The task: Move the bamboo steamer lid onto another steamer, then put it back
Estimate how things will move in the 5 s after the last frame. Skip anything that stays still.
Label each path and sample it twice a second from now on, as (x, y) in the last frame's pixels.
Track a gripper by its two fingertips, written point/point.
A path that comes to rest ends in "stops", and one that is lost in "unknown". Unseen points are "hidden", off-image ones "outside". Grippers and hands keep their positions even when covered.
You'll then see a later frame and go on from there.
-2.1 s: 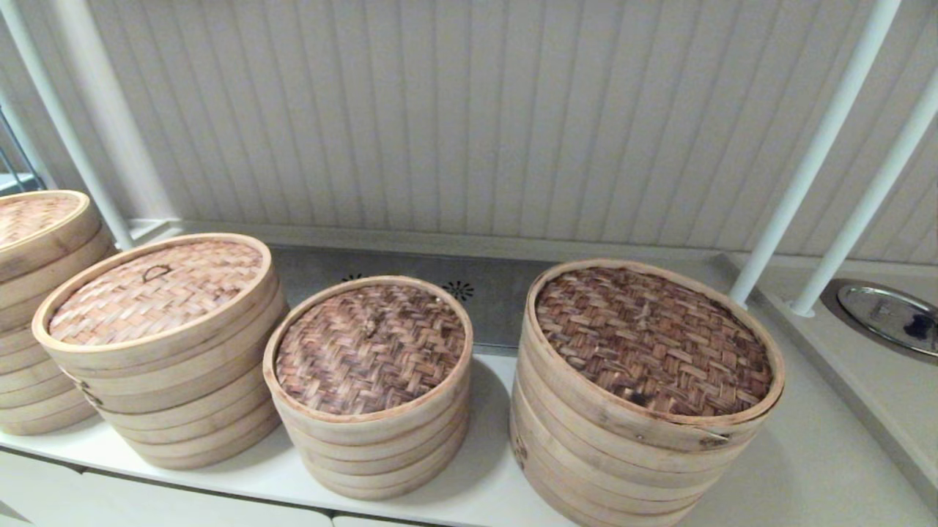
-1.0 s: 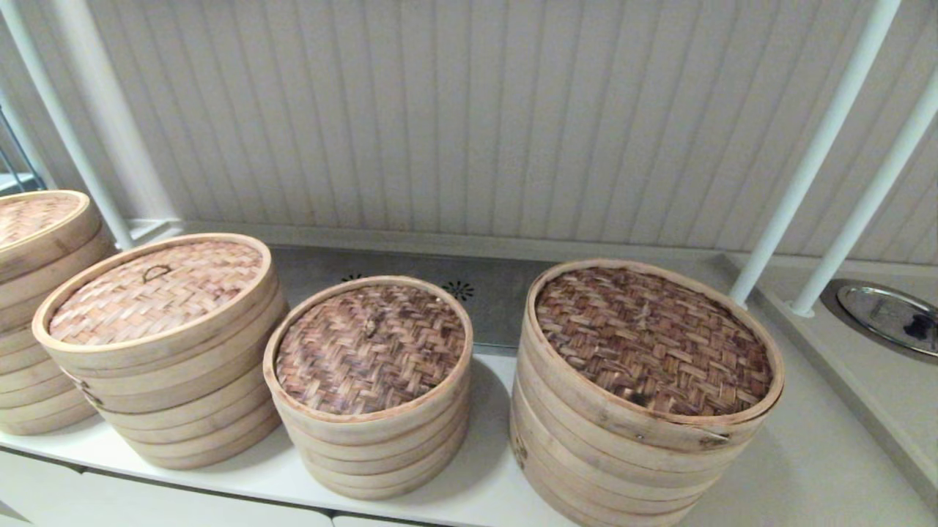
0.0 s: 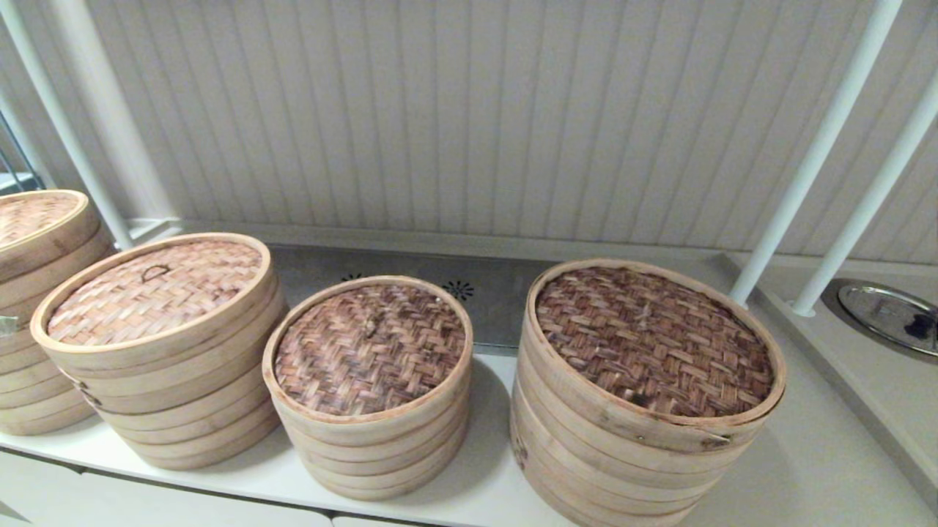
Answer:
robot's left gripper: outside (28, 273)/(74, 269) (68, 258)/(135, 261) (59, 231)/(133, 236) (86, 269)/(154, 276) (95, 261)/(162, 271) (117, 257)/(181, 269) (120, 262)/(184, 273) (137, 266)/(168, 271) (152, 274)/(154, 274) (151, 258)/(153, 258)

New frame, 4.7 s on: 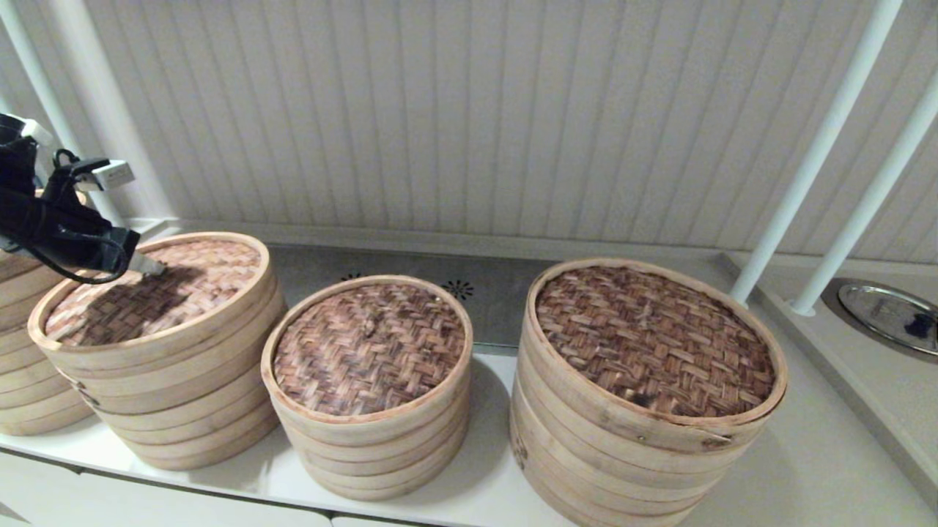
woven bamboo steamer lid: (155, 299) (150, 285) (159, 277) (196, 281) (251, 293) (307, 305) (332, 317) (343, 322) (353, 326) (360, 331) (365, 334)
robot's left gripper: (154, 270)/(156, 270) (146, 250)/(149, 251) (150, 235)/(152, 235) (211, 229)/(213, 229) (284, 241)/(286, 242) (316, 267)/(318, 267) (340, 282)/(341, 282) (349, 284)/(351, 285) (357, 286)/(358, 286) (360, 293)/(361, 294) (370, 297)/(372, 297)

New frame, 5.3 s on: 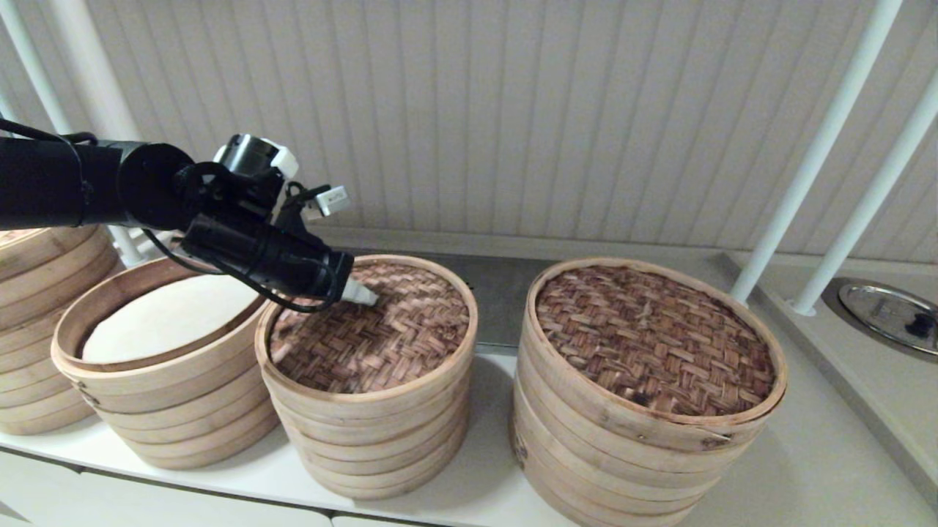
robot's left gripper: (372, 298)/(373, 299) (365, 292)/(367, 293) (366, 295)/(368, 295) (349, 280)/(380, 283) (279, 240)/(319, 246) (118, 317)/(120, 318) outside outside outside outside outside

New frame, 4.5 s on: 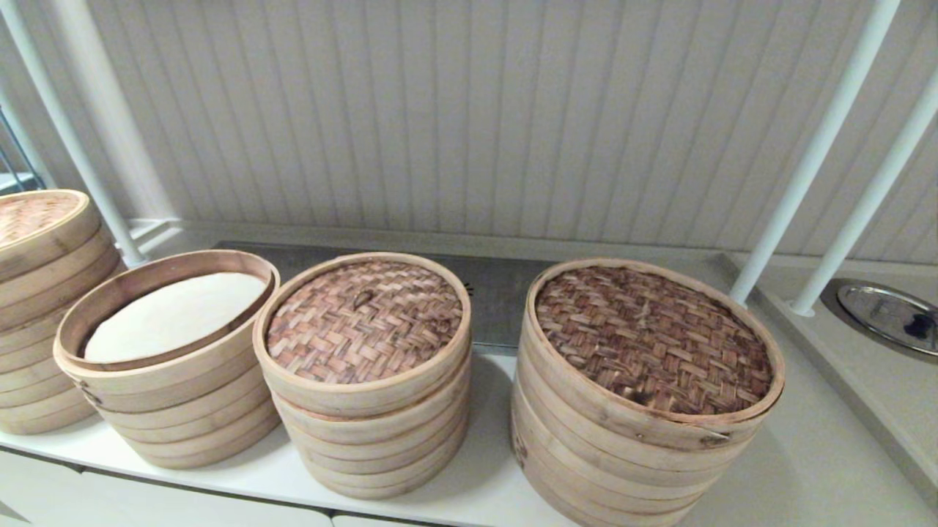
robot's left gripper: outside outside outside outside outside outside (128, 293)/(129, 293) (256, 280)/(276, 281) (306, 279)/(354, 287) (320, 275)/(377, 292) (330, 280)/(391, 300)

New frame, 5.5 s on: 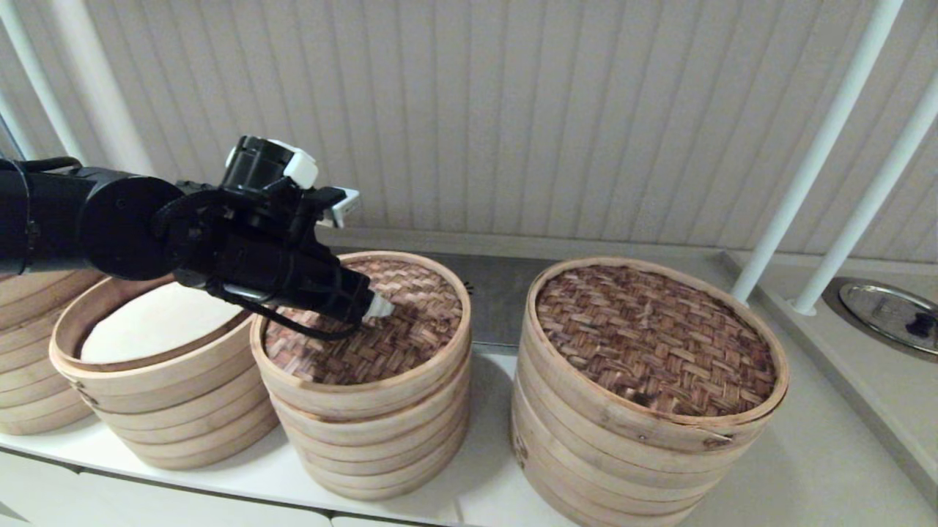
woven bamboo steamer lid: (363, 331) (363, 332) (359, 335) (349, 311) (328, 294) (272, 289) (220, 289) (192, 292) (173, 294) (153, 297) (149, 296)
robot's left gripper: (343, 288)/(392, 305) (362, 300)/(364, 300) (358, 298)/(360, 299) (353, 268)/(354, 269) (328, 252)/(330, 253) (278, 249)/(280, 249) (221, 246)/(223, 247) (183, 247)/(185, 247) (143, 251)/(145, 251) (143, 258)/(145, 258) (134, 264)/(137, 263)

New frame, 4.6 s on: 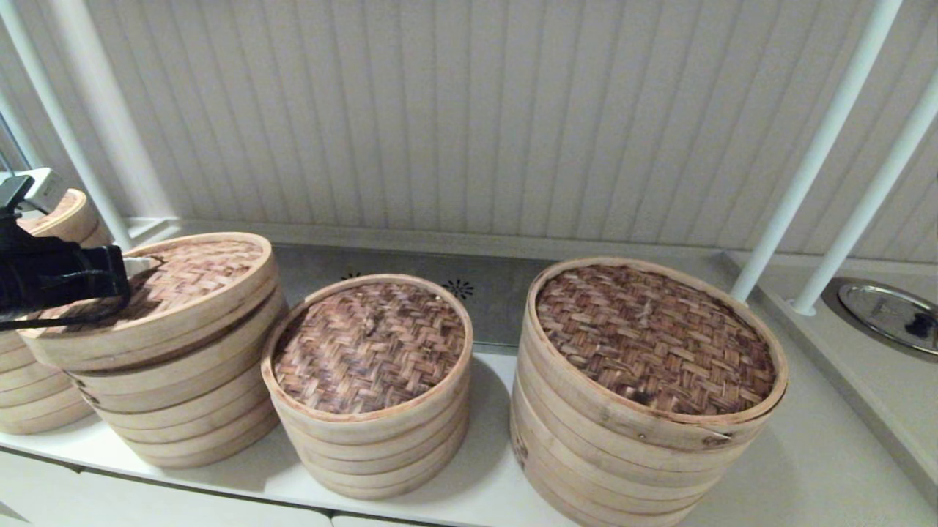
woven bamboo steamer lid: (150, 297) (149, 296) (148, 294) (148, 294) (142, 284) (147, 282) (136, 270) (128, 257) (138, 266) (148, 277) (153, 286)
robot's left gripper: (143, 260)/(145, 260) (133, 263)/(135, 263) (136, 260)/(137, 260) (137, 260)/(139, 260) (131, 247)/(133, 246) (135, 245)/(137, 245) (127, 234)/(129, 234) (120, 220)/(122, 220) (129, 231)/(131, 230) (139, 242)/(141, 242) (146, 257)/(147, 257)

